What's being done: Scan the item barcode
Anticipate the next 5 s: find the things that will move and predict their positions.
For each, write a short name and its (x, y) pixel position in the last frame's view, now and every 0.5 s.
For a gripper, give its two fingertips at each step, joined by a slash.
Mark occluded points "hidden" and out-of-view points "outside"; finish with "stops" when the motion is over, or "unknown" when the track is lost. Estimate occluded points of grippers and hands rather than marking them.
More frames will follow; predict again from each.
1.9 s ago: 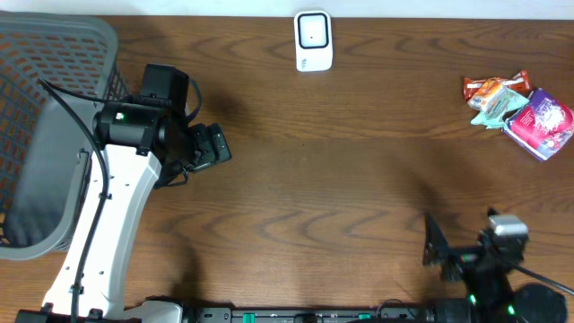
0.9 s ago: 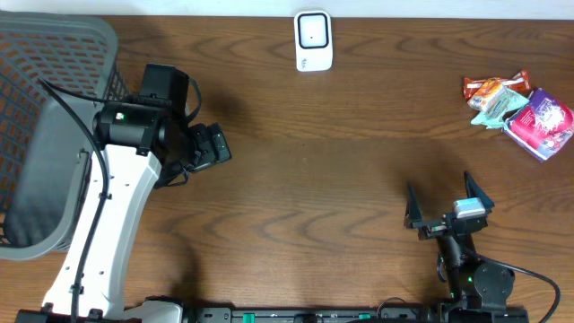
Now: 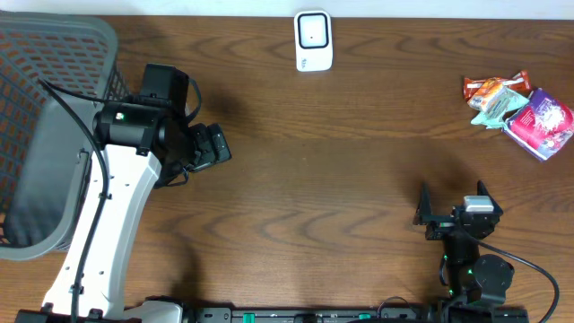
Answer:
robot's left gripper: (179, 169)/(224, 152) (179, 169)/(223, 152) (179, 169)/(223, 152) (178, 170)/(223, 154) (175, 190)/(220, 174) (179, 207)/(220, 195) (178, 201)/(219, 197) (174, 179)/(218, 184) (169, 173)/(217, 181) (166, 181)/(213, 187) (161, 181)/(208, 185)

